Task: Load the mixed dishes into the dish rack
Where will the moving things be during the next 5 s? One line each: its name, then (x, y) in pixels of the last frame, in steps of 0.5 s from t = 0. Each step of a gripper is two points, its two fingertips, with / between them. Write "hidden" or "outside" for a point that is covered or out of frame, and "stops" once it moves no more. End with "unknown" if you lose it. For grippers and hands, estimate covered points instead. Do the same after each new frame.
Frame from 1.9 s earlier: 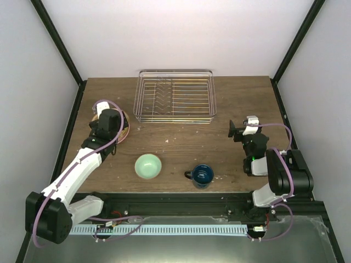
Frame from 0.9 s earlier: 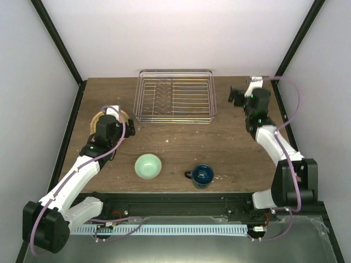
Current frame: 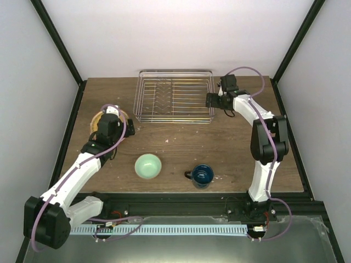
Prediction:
wire dish rack: (175, 97) (175, 97) (186, 102) (197, 108) (199, 109) (199, 109) (199, 109) (200, 111) (201, 115) (203, 118) (205, 122)
robot's left gripper: (111, 121)/(131, 119) (111, 122)/(132, 120) (112, 122)/(132, 120) (115, 119)/(135, 117) (126, 107)/(145, 106) (141, 103)/(159, 103) (151, 111)/(169, 113) (158, 121)/(176, 125) (158, 127)/(177, 131) (161, 130)/(180, 135) (162, 132)/(180, 137)
robot's right gripper: (206, 102)/(224, 105) (212, 110)/(231, 112) (223, 116)/(241, 118) (240, 125)/(260, 129) (241, 124)/(262, 128) (236, 120)/(256, 125) (236, 121)/(255, 125) (237, 126)/(257, 131) (240, 132)/(259, 139) (240, 136)/(259, 146) (237, 145)/(256, 155)

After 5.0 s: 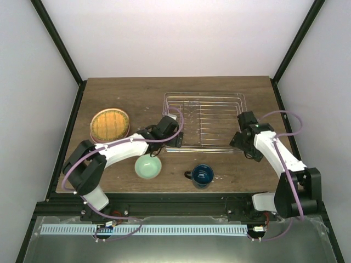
wire dish rack: (206, 123) (206, 129) stops
robot's left gripper: (162, 132)/(181, 137) (160, 141)/(179, 147) (159, 138)/(178, 144) (148, 120)/(168, 122) (130, 125)/(151, 126) (126, 150)/(147, 151) (117, 156)/(138, 152) (97, 136)/(114, 125) (92, 132)/(106, 119) stops
robot's right gripper: (237, 146)/(256, 156) (239, 153)/(258, 164) (236, 133)/(256, 142) (232, 115)/(253, 121) (220, 103)/(240, 105) (217, 104)/(236, 105) (218, 105)/(237, 106) (215, 110)/(234, 111) (214, 112)/(233, 113) stops

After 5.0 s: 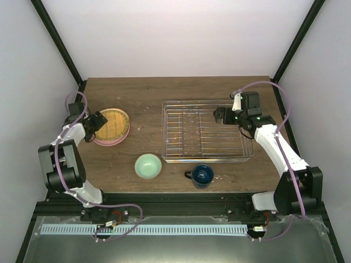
yellow woven plate: (110, 124) (111, 123) (113, 121) (116, 121) (118, 118) (130, 91) (153, 66) (173, 87) (182, 95) (185, 101) (185, 107)
robot's left gripper: (92, 131)/(104, 119) (97, 130)/(106, 119) (101, 130)/(103, 128) (103, 125)/(103, 125) (104, 124)/(104, 123) (108, 98)/(108, 97) (135, 61)/(136, 61) (170, 81)/(170, 82) (181, 90)/(181, 91) (185, 98)/(185, 98) (187, 106)/(187, 106)
robot's right gripper: (214, 113)/(232, 114) (213, 114)/(232, 115) (213, 114)/(232, 115) (213, 114)/(231, 115) (209, 115)/(227, 115) (212, 111)/(230, 112) (216, 104)/(235, 106) (223, 103)/(243, 107) (225, 105)/(246, 108) (227, 106)/(248, 109) (231, 106)/(251, 110)

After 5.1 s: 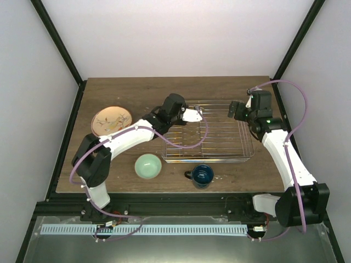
robot's left gripper: (187, 106)/(187, 106) (194, 107)/(194, 107) (194, 101)/(194, 111) (167, 75)/(180, 92) (88, 106)/(100, 98) (88, 123)/(98, 112) (90, 131)/(98, 119) (93, 132)/(100, 121) (93, 131)/(100, 120) (92, 129)/(99, 118) (94, 133)/(101, 122)
robot's right gripper: (231, 106)/(251, 110) (230, 106)/(251, 110) (229, 106)/(250, 110) (228, 107)/(248, 111) (227, 109)/(247, 112) (225, 111)/(245, 114) (223, 112)/(242, 115) (223, 112)/(242, 115) stops

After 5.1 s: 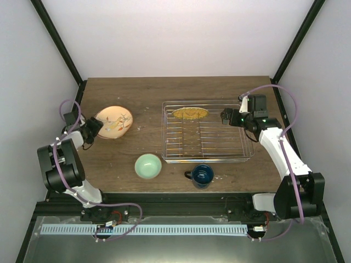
beige bird-pattern plate: (113, 122) (113, 122) (113, 121) (115, 120) (114, 121) (114, 121) (113, 122) (113, 122) (115, 123) (117, 119) (129, 113)
pink plate: (111, 123) (111, 123) (111, 123) (111, 123) (112, 123) (112, 122) (113, 122) (114, 122) (117, 121) (121, 123) (122, 124)
robot's left gripper: (94, 133)/(101, 122) (92, 130)/(100, 119) (96, 131)/(103, 121) (101, 129)/(106, 121) (104, 129)/(105, 126) (100, 129)/(101, 127) (98, 133)/(102, 129) (99, 131)/(99, 130) (98, 128)/(99, 128) (102, 127)/(102, 127) (104, 117)/(105, 117)

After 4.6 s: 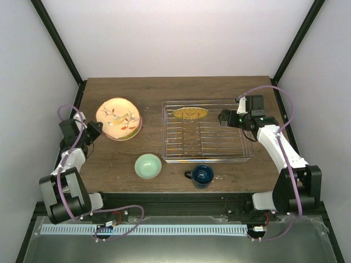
beige bird-pattern plate: (118, 118) (133, 111) (155, 114) (176, 119) (185, 117) (189, 117) (194, 117) (193, 119) (192, 122) stops
robot's left gripper: (101, 123)/(101, 123) (110, 113)/(110, 113) (135, 111)/(136, 111) (163, 101)/(164, 101) (179, 114)/(179, 114) (188, 116)/(188, 116) (195, 114)/(195, 114) (195, 116)/(195, 117) (195, 120)/(195, 120) (196, 119)/(196, 123) (196, 115)/(198, 125)
robot's right gripper: (219, 116)/(237, 119) (216, 116)/(234, 118) (218, 108)/(235, 111) (226, 104)/(244, 109) (228, 104)/(246, 109) stops

